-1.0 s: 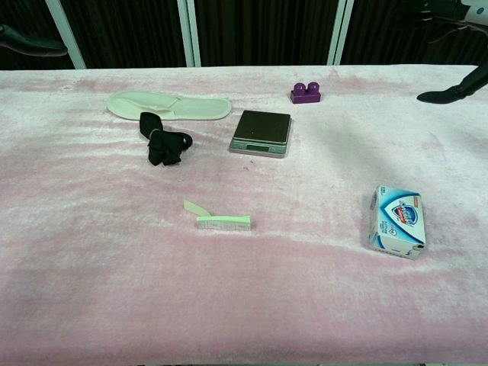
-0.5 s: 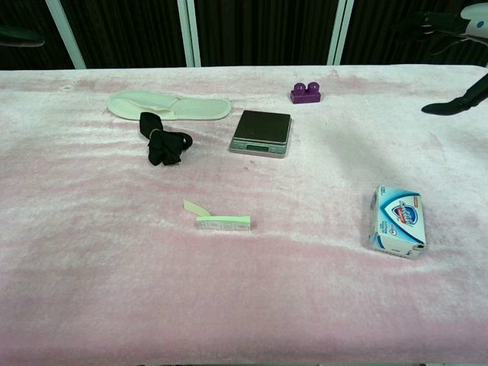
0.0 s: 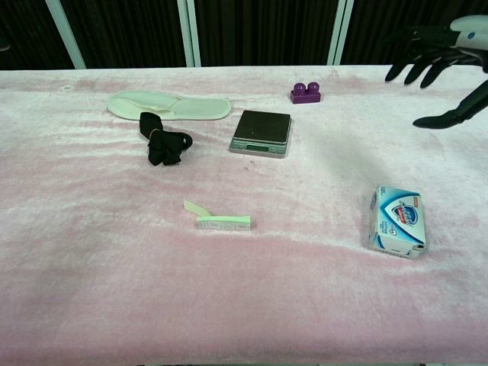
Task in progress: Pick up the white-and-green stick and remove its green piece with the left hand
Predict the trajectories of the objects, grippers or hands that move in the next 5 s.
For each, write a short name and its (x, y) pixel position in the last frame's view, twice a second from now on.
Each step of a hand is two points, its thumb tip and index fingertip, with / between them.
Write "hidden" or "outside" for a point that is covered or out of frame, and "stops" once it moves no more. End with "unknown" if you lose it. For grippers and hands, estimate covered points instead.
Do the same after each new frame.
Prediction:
white-and-green sticky note pad: (223, 223) (223, 223) (223, 223) (223, 223) (223, 223) (223, 223) (222, 221) (229, 195) (279, 156) (264, 143) (241, 132)
light green paper strip: (197, 209) (197, 209) (197, 209) (197, 209) (197, 209) (197, 209) (206, 208) (214, 181) (257, 140) (238, 125) (212, 112)
left robot hand: (10, 46)/(0, 0) outside outside outside outside outside outside outside outside (54, 68)/(85, 11) (119, 82)/(156, 40)
right robot hand: (413, 124)/(377, 50) (328, 172)/(298, 136) (258, 214)/(242, 185) (221, 227)/(217, 205) (225, 223)/(224, 207) (230, 223)/(230, 211) (229, 226)/(233, 219) (235, 201)/(240, 194) (287, 158)/(291, 149) (276, 142)/(279, 132) (254, 131)/(257, 119)

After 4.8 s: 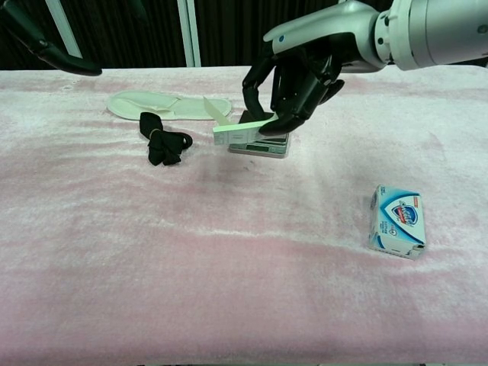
white-and-green sticky note pad: (246, 132) (234, 131) (228, 131) (229, 132) (248, 130) (284, 130) (271, 170) (272, 209) (278, 221) (283, 231) (283, 231)
light green paper strip: (217, 113) (205, 111) (197, 111) (197, 113) (180, 111) (130, 121) (137, 158) (136, 202) stops
left robot hand: (101, 72)/(145, 21) (145, 97)/(173, 68) (178, 110)/(190, 98) (189, 107)/(191, 103) (169, 102)/(171, 101) (114, 106)/(117, 104) (123, 146)/(125, 145) (130, 168)/(136, 172) (76, 140)/(104, 99) (34, 118)/(79, 41) outside
right robot hand: (259, 131)/(261, 120) (247, 130)/(251, 118) (240, 129)/(246, 118) (242, 131)/(248, 119) (260, 130)/(264, 119) (294, 131)/(296, 122) (279, 172)/(281, 163) (279, 210)/(281, 201) (333, 163)/(316, 125) (377, 125)/(343, 65) outside

